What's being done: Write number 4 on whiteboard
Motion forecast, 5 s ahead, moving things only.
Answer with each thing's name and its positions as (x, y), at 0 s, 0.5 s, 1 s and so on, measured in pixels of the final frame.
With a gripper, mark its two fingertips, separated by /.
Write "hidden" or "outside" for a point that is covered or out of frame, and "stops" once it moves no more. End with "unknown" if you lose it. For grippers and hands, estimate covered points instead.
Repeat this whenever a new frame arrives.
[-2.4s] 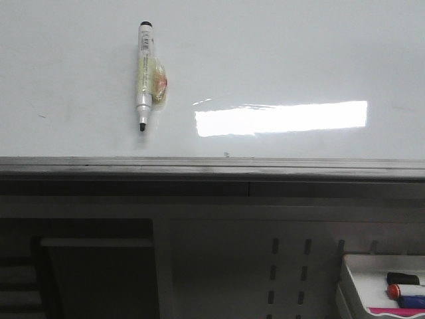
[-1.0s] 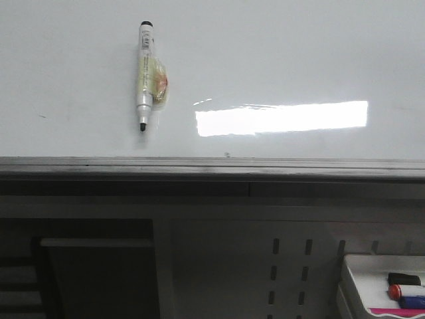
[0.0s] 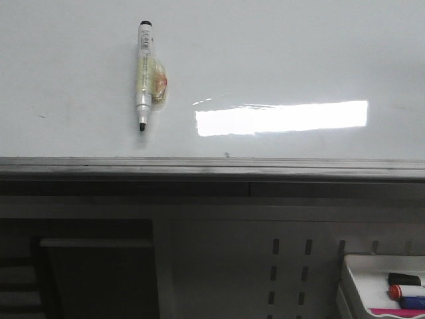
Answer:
white marker with taped red magnet: (145, 76) (145, 76) (145, 76) (151, 82) (181, 111) (204, 119) (214, 110) (216, 104) (213, 87) (215, 60) (231, 50)
left gripper: outside (60, 60)/(19, 79) (146, 109)/(99, 116) (168, 116)/(129, 116) (163, 162)/(147, 140) (164, 176)/(162, 134) (170, 165)/(171, 118) (175, 161)/(176, 112) (178, 146)/(176, 88) (179, 122)/(175, 53) outside
right gripper: outside outside outside outside outside (264, 70)/(282, 66) (224, 91)/(242, 82) (200, 108)/(215, 93) (200, 96)/(211, 78) (203, 66)/(215, 51) (221, 53)/(236, 41)

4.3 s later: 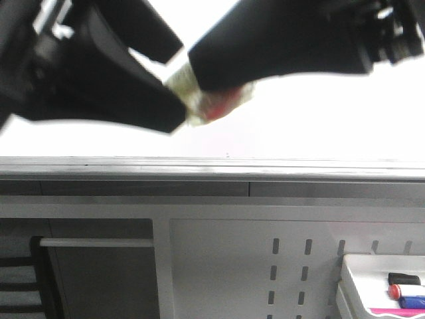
white marker with taped red magnet: (209, 64) (225, 54) (240, 43) (256, 33) (250, 43) (244, 53) (277, 55) (329, 32) (285, 27) (275, 69) (259, 89)
right gripper: (195, 72)/(207, 54) (214, 58)/(228, 45) (232, 45)/(248, 35) (251, 32)/(269, 25) (244, 41)/(263, 34) (238, 51)/(258, 44) (271, 52)/(290, 45) (345, 43)/(361, 37) outside (271, 64)/(288, 59) (252, 87)/(271, 78)

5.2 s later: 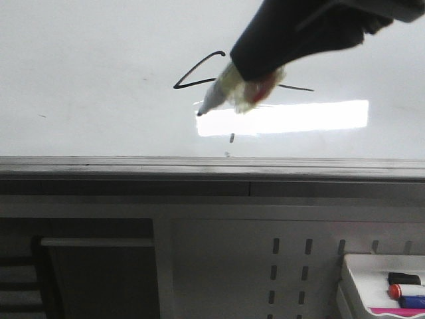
white marker with taped red magnet: (244, 68) (184, 98) (161, 93) (161, 106) (162, 102) (160, 60) (118, 53) (114, 49) (110, 50) (108, 58) (107, 62)
left gripper: outside (105, 120)/(124, 73) (156, 142)/(141, 73) (149, 159)/(136, 96) (149, 158)/(133, 94) (159, 113)/(137, 88) (128, 92)/(98, 89) (127, 85)/(99, 87) (127, 82)/(100, 87) (132, 82)/(100, 88) (142, 80)/(98, 89)
right gripper: (239, 68)/(256, 56) (171, 106)/(187, 81) (145, 97)/(163, 72) (146, 114)/(163, 85) (141, 104)/(161, 78) outside outside outside outside outside outside

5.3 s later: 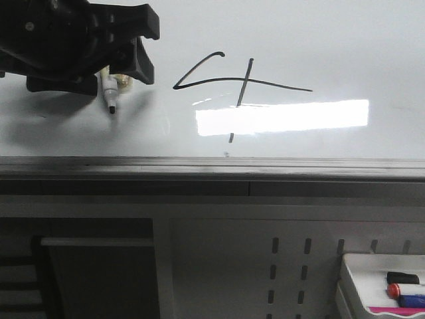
left gripper: (151, 77)/(94, 89) (146, 19)/(76, 43) (8, 1)/(1, 8) outside outside outside outside outside outside outside outside

